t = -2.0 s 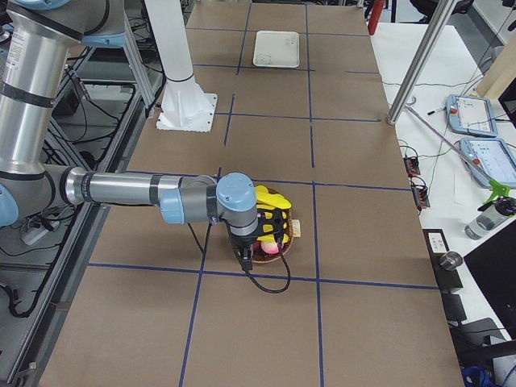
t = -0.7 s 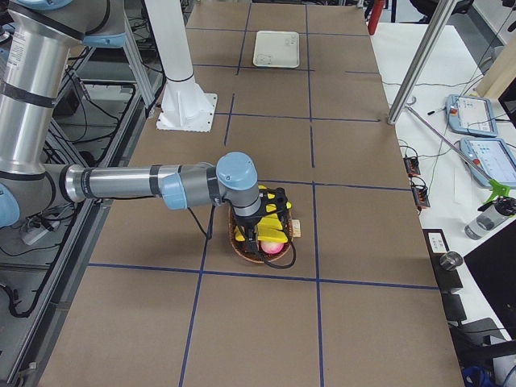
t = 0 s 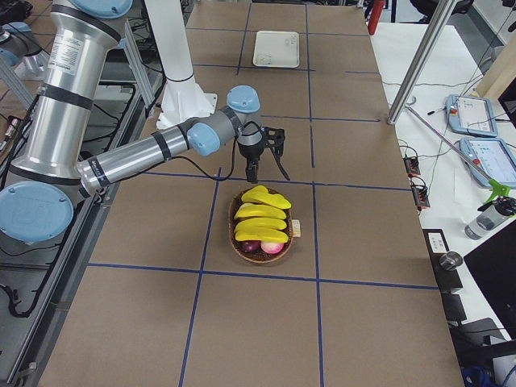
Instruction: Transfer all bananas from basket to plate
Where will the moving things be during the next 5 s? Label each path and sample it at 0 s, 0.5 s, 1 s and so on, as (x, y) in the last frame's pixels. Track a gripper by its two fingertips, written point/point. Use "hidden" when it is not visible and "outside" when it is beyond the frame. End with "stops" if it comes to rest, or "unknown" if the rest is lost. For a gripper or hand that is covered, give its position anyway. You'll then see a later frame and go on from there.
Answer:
yellow banana: (267, 198) (267, 198) (267, 198) (267, 198) (267, 191) (268, 183) (268, 175) (276, 153) (283, 129) (281, 110) (276, 95)
yellow banana: (261, 235) (261, 235) (261, 235) (261, 235) (256, 242) (251, 251) (246, 259) stops
robot's left gripper: outside/(273, 3) outside/(273, 3) outside/(273, 3) outside/(273, 3) outside/(273, 3) outside/(273, 3) outside/(273, 3) outside/(276, 3) outside/(292, 3) (301, 6)/(297, 11) (298, 27)/(296, 30)
robot's right gripper: (257, 162)/(256, 184) (256, 165)/(251, 183) (255, 181)/(249, 198) (253, 191)/(247, 207) (252, 195)/(248, 206) (251, 183)/(249, 191) (253, 166)/(250, 174) (261, 144)/(259, 152) (266, 120)/(265, 128) (263, 100)/(263, 108) (258, 90)/(258, 98)

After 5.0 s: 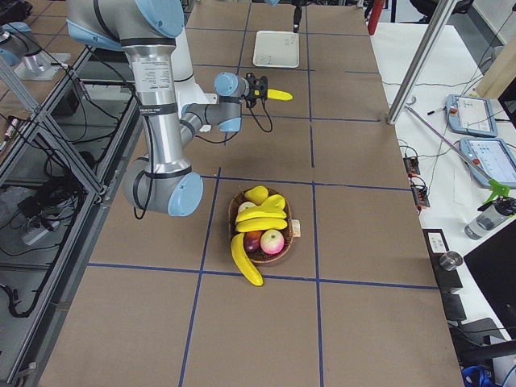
yellow banana: (276, 94) (278, 86) (280, 77) (282, 73) (283, 71) (284, 70) (286, 68) (286, 62) (285, 50) (283, 37) (282, 35)
robot's left gripper: (298, 29)/(296, 31) (294, 43)/(295, 44) (290, 52)/(292, 52) (283, 65)/(286, 66) (282, 73)/(284, 74) (282, 76)/(283, 77) (282, 76)/(284, 76) (289, 70)/(290, 71) (295, 54)/(298, 55) (288, 40)/(291, 42) (285, 33)/(288, 35)
robot's right gripper: (258, 90)/(258, 98) (260, 80)/(260, 88) (264, 72)/(264, 80) (266, 66)/(266, 74) (267, 65)/(266, 73) (267, 65)/(266, 73) (267, 63)/(267, 77) (267, 67)/(265, 86) (273, 82)/(269, 100) (273, 102)/(271, 118) (273, 107)/(271, 123)

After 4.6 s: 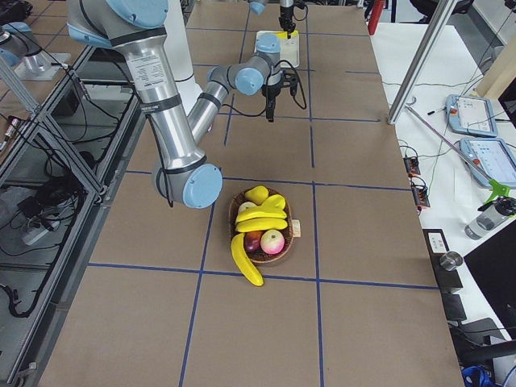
robot's left gripper: (287, 38)/(290, 40) (286, 33)/(288, 35) (287, 35)/(290, 38) (289, 31)/(294, 35) (295, 27)/(300, 29) stops
robot's right gripper: (273, 105)/(271, 121) (272, 107)/(271, 123) (272, 107)/(271, 123) (272, 114)/(270, 130) (264, 140)/(266, 156) (256, 165)/(262, 182) (251, 192)/(258, 209) (251, 201)/(257, 216) (251, 206)/(255, 218) (251, 210)/(254, 219) (253, 207)/(255, 214)

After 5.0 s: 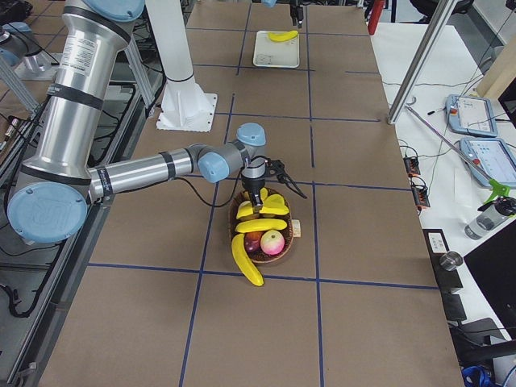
yellow banana: (263, 209) (268, 188) (273, 167) (273, 143) (273, 119) (272, 100) (270, 88) (272, 87) (272, 87) (272, 87) (273, 83)
robot's left gripper: (295, 27)/(300, 30) (295, 28)/(300, 31) (298, 32)/(301, 33) (300, 41)/(303, 41) (300, 52)/(305, 50) (295, 63)/(302, 60) (283, 80)/(289, 77) (277, 88)/(283, 86) (276, 92)/(281, 90) stops
robot's right gripper: (253, 206)/(256, 214) (258, 183)/(259, 190) (265, 160)/(266, 168) (267, 138)/(267, 146) (265, 116)/(264, 124) (259, 95)/(258, 102) (258, 85)/(258, 93) (259, 83)/(259, 91) (259, 83)/(259, 91) (260, 83)/(260, 91) (261, 76)/(261, 95)

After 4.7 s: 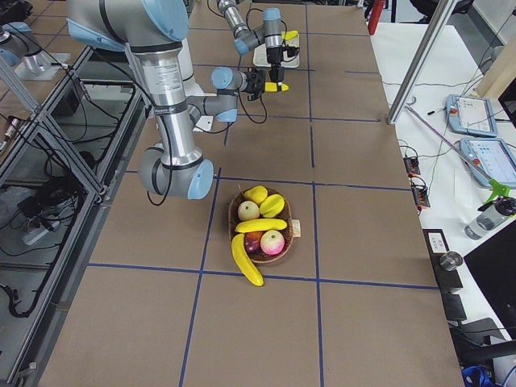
yellow banana: (272, 87) (274, 79) (276, 70) (279, 62) (280, 55) (282, 47) (283, 41) stops
robot's left gripper: (278, 93)/(280, 92) (282, 89)/(284, 89) (291, 76)/(294, 77) (290, 64)/(294, 66) (291, 47)/(294, 49) (292, 42)/(295, 45) (294, 36)/(298, 40) (294, 30)/(300, 35) (295, 33)/(301, 37) (294, 37)/(299, 41) (294, 38)/(299, 42)
robot's right gripper: (262, 80)/(261, 93) (261, 75)/(261, 94) (261, 80)/(260, 99) (264, 98)/(262, 115) (266, 105)/(264, 120) (266, 105)/(264, 120) (266, 105)/(264, 120) (263, 111)/(261, 127) (261, 134)/(263, 149) (258, 157)/(263, 174) (258, 173)/(264, 191)

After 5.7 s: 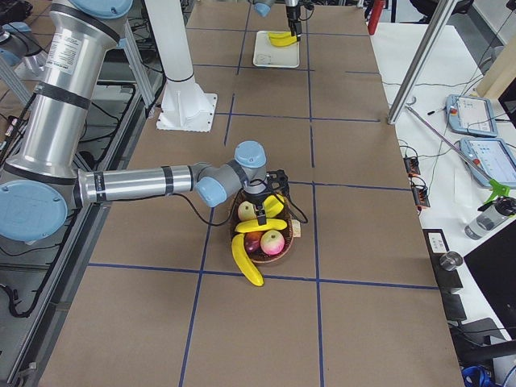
yellow banana: (261, 224) (261, 224) (261, 224) (262, 217) (263, 202) (265, 188) (274, 151) (278, 117) (276, 92) (276, 80) (276, 76)
robot's left gripper: (294, 38)/(299, 42) (294, 38)/(299, 42) (294, 38)/(299, 42) (294, 38)/(299, 42) (293, 38)/(299, 42) (294, 39)/(298, 43) (296, 45)/(300, 48) (298, 55)/(304, 55) (295, 61)/(301, 59) (285, 70)/(292, 68) (279, 79)/(286, 77)
robot's right gripper: (257, 202)/(262, 222) (254, 212)/(258, 231) (250, 219)/(253, 236) (250, 225)/(252, 234) (252, 210)/(254, 219) (256, 179)/(257, 188) (266, 149)/(267, 157) (269, 115)/(268, 123) (264, 87)/(263, 95) (264, 75)/(263, 82) (264, 71)/(264, 79)

